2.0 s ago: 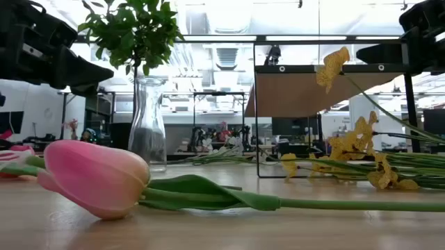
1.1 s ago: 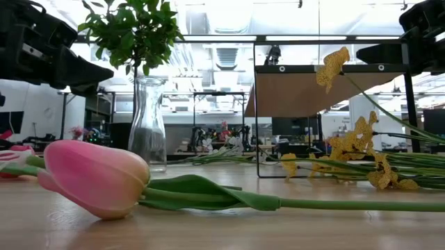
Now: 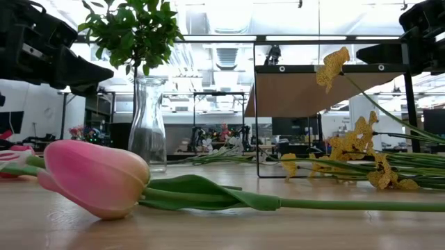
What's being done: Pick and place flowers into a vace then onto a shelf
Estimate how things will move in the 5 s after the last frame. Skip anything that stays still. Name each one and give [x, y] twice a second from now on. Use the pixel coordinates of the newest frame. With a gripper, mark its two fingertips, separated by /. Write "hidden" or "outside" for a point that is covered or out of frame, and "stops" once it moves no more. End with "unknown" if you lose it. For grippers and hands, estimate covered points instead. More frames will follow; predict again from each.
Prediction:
robot's right gripper: [357, 55]/[357, 55] [357, 55]/[357, 55] [357, 55]/[357, 55] [357, 55]/[357, 55] [357, 55]/[357, 55] [357, 55]/[357, 55] [357, 55]/[357, 55] [357, 55]/[357, 55] [357, 55]/[357, 55] [358, 34]/[358, 34] outside

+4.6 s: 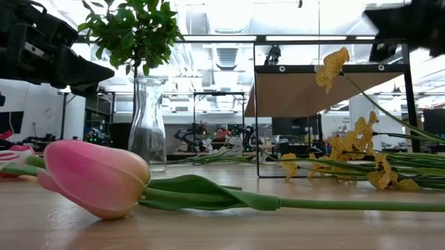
yellow flower bunch: [382, 154] [382, 154] [382, 154] [382, 154] [382, 154] [382, 154] [382, 154] [382, 154] [382, 155] [383, 149] [380, 129]
robot's right gripper: [367, 8]/[367, 8] outside outside outside outside outside/[413, 48] [435, 108]/[409, 109] [426, 148]/[399, 138] [435, 199]/[405, 178] [424, 184]/[413, 176] [435, 179]/[434, 179]

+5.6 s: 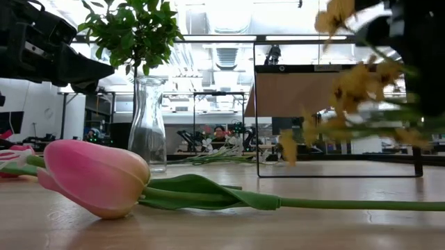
robot's right gripper: [418, 121]/[418, 121] [378, 10]/[378, 10] outside outside outside outside outside outside outside outside outside

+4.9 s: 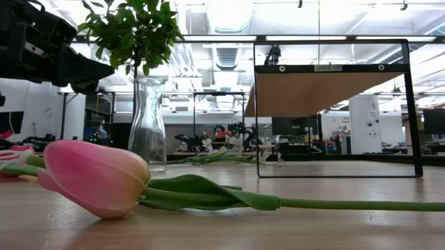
yellow flower bunch: hidden hidden hidden hidden [430, 5] hidden hidden hidden hidden [441, 4] [442, 4]
robot's right gripper: outside outside outside outside outside outside outside outside outside [300, 7]/[273, 33] [315, 151]/[288, 139]

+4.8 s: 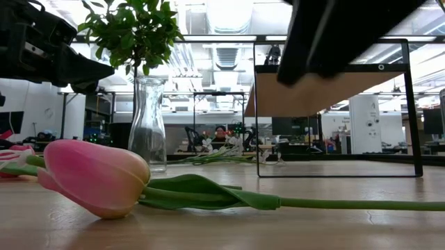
pink tulip: [195, 190] [195, 190] [195, 190] [186, 193] [184, 21] hidden hidden hidden hidden hidden hidden
robot's right gripper: [307, 102]/[283, 100] [316, 197]/[292, 176] [344, 236]/[318, 215] [341, 220]/[340, 219] [312, 64]/[312, 64] outside outside outside outside outside outside

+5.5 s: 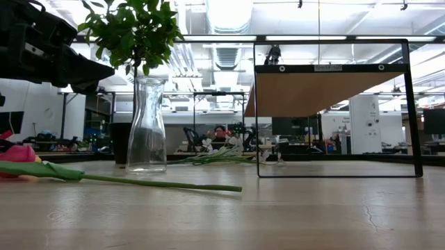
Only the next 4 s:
yellow flower bunch: hidden hidden hidden hidden hidden hidden [424, 2] [428, 3] [437, 3]

